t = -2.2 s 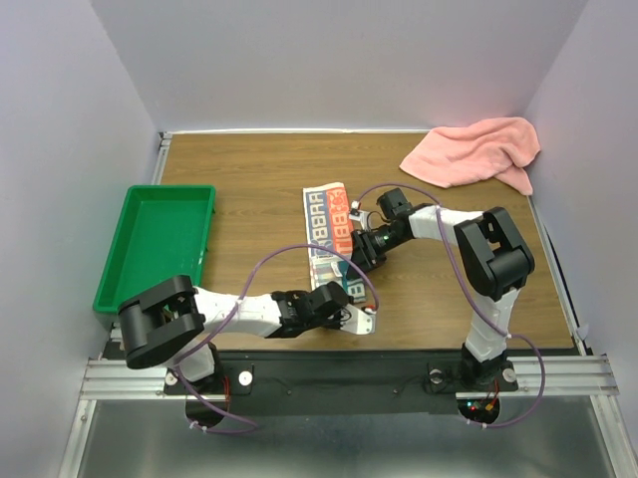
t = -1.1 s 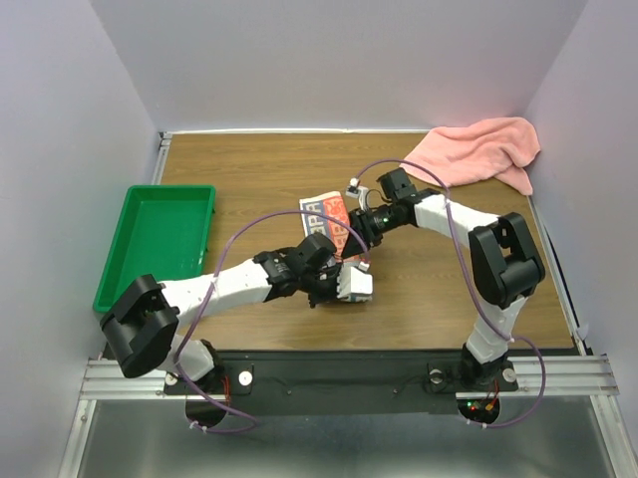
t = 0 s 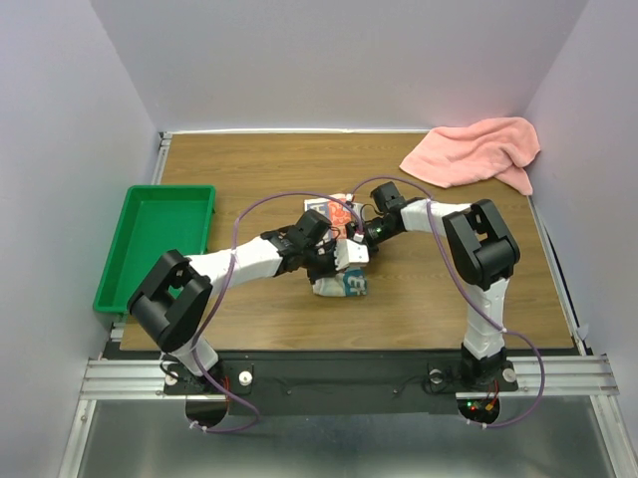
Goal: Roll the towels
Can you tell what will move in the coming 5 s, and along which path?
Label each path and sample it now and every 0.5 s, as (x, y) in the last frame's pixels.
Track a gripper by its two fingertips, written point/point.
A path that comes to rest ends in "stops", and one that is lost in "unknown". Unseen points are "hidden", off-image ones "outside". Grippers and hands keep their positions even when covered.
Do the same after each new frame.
robot's left gripper: (335, 274)/(335, 274) (334, 272)/(334, 272) (335, 272)/(335, 272) (336, 271)/(336, 271) (330, 261)/(332, 274) (338, 285)/(337, 299) (338, 267)/(338, 289) (337, 290)/(336, 292) (341, 295)/(341, 296) (342, 291)/(342, 291) (341, 290)/(341, 291)
robot's right gripper: (340, 269)/(343, 268) (341, 265)/(346, 264) (356, 258)/(360, 257) (350, 276)/(352, 276) (349, 279)/(351, 280) (347, 279)/(350, 280) (346, 279)/(349, 280) (351, 260)/(359, 263) (389, 231)/(404, 220) (380, 285)/(389, 260) (349, 289)/(355, 263)

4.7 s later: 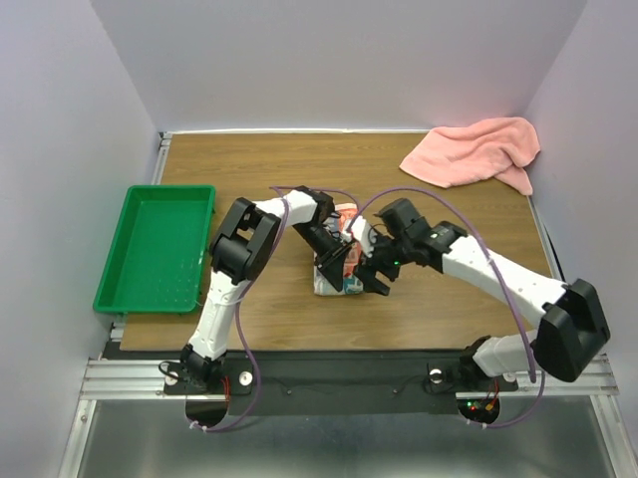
patterned lettered towel: (338, 252) (338, 252) (336, 254) (335, 258) (335, 262) (333, 265) (331, 266) stops
robot's left gripper: (342, 290)/(342, 291) (341, 290)/(341, 291) (334, 288)/(335, 290) (305, 258)/(308, 263) (296, 255)/(302, 284) (328, 281)/(323, 312) (327, 291)/(325, 301) (332, 299)/(331, 307) (330, 292)/(329, 298) stops
robot's right gripper: (365, 287)/(372, 261) (347, 295)/(351, 274) (344, 291)/(344, 291) (345, 298)/(345, 298) (342, 297)/(342, 297) (338, 302)/(339, 302) (339, 301)/(339, 301) (348, 274)/(358, 275) (378, 242)/(392, 229) (356, 289)/(363, 261) (336, 304)/(339, 276)

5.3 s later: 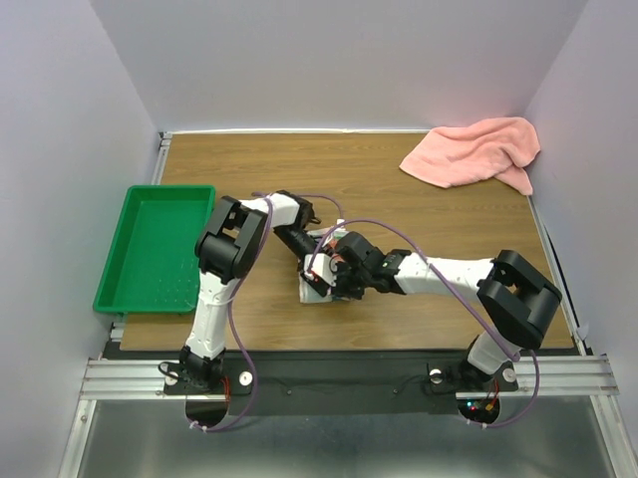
patterned lettered towel: (326, 268) (323, 270) (318, 272) (318, 273) (318, 275) stops
robot's left gripper: (326, 292)/(326, 294) (290, 236)/(294, 249) (285, 240)/(290, 272) (317, 278)/(313, 308) (312, 294)/(312, 297) (312, 298)/(312, 302) (318, 290)/(318, 293) (319, 284)/(319, 286) (318, 285)/(318, 286) (312, 281)/(313, 284) (270, 228)/(273, 238)
robot's right gripper: (337, 291)/(337, 291) (333, 298)/(334, 297) (326, 298)/(326, 298) (326, 300)/(326, 300) (327, 298)/(331, 297) (332, 288)/(338, 290) (363, 245)/(375, 240) (351, 284)/(359, 260) (329, 301)/(330, 273) (325, 287)/(326, 284) (324, 296)/(325, 292)

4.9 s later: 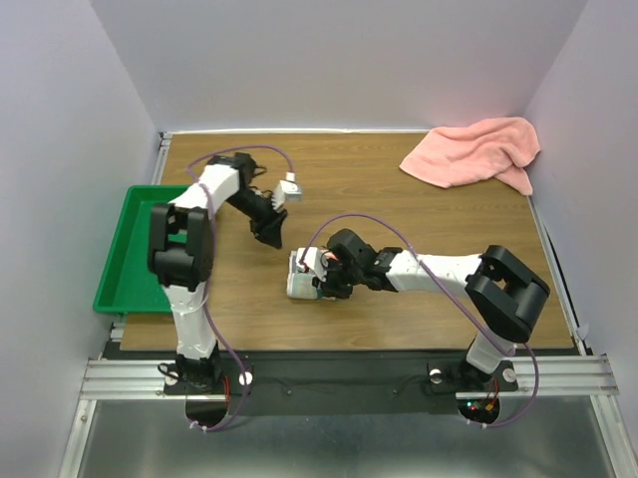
robot's left gripper: (281, 239)/(283, 248) (282, 249)/(285, 275) (312, 281)/(306, 310) (313, 289)/(311, 297) (316, 280)/(315, 288) (317, 273)/(317, 277) (316, 272)/(316, 276) (316, 272)/(316, 275) (305, 266)/(306, 274) (253, 216)/(266, 240) (298, 261)/(299, 292)
robot's right gripper: (324, 294)/(325, 290) (319, 296)/(320, 294) (321, 297)/(322, 298) (325, 296)/(326, 297) (355, 242)/(365, 241) (362, 258)/(372, 241) (330, 285)/(338, 258) (322, 279)/(325, 262) (318, 274)/(318, 274) stops

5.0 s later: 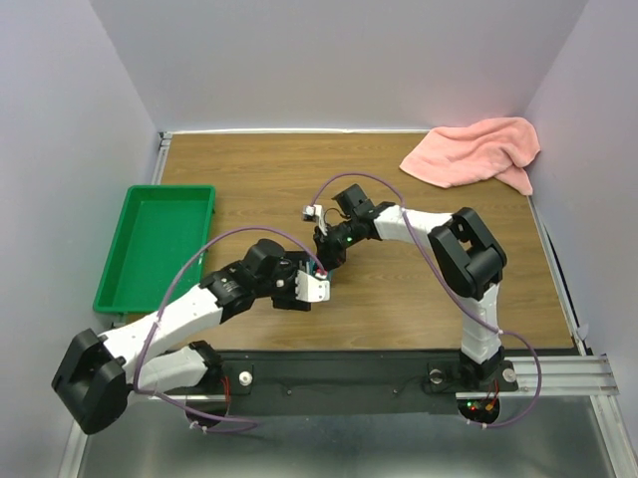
patterned lettered towel: (307, 270) (311, 273) (310, 280) (294, 286) (207, 209) (166, 214) (186, 217) (192, 218) stops
robot's left gripper: (300, 261)/(301, 291) (309, 265)/(307, 294) (307, 279)/(305, 296) (293, 282)/(294, 298) (196, 198)/(209, 205) (162, 213)/(176, 215) (185, 215)/(198, 216) (191, 217)/(203, 217) (191, 218)/(203, 218) (188, 218)/(204, 218) (181, 212)/(206, 213)
robot's right gripper: (315, 273)/(315, 271) (313, 283)/(313, 282) (315, 290)/(315, 289) (348, 254)/(357, 246) (362, 248)/(373, 241) (363, 256)/(374, 249) (364, 260)/(375, 254) stops

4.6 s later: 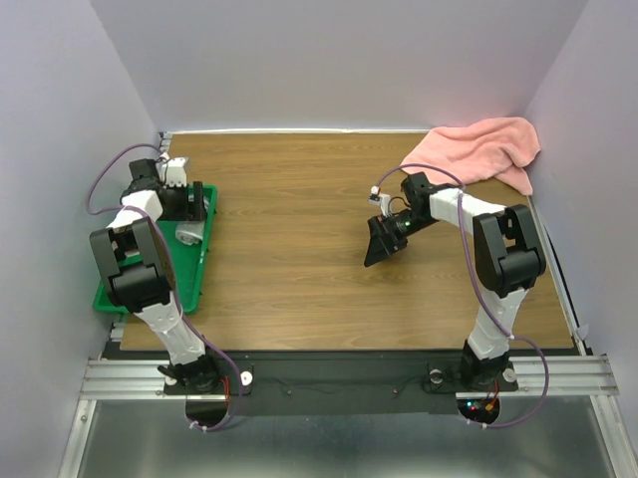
pink towel: (477, 153) (477, 153) (477, 153) (477, 153) (464, 168) (413, 212) (371, 242) (370, 244) (362, 246) (351, 239) (350, 237)
robot's left gripper: (182, 216)/(207, 216) (182, 213)/(206, 213) (193, 143)/(225, 159) (203, 152)/(234, 169) (201, 154)/(233, 171) (229, 176)/(257, 187) (258, 229)/(274, 237) (269, 262)/(288, 274) (287, 269)/(287, 269) (267, 213)/(267, 213) (264, 215)/(264, 215)
robot's right gripper: (365, 264)/(376, 258) (365, 264)/(376, 258) (390, 197)/(412, 188) (412, 180)/(436, 174) (419, 188)/(419, 188) (321, 261)/(335, 256) (376, 228)/(382, 225) (382, 257)/(387, 254) (371, 265)/(377, 262) (379, 250)/(391, 242) (428, 209)/(445, 205)

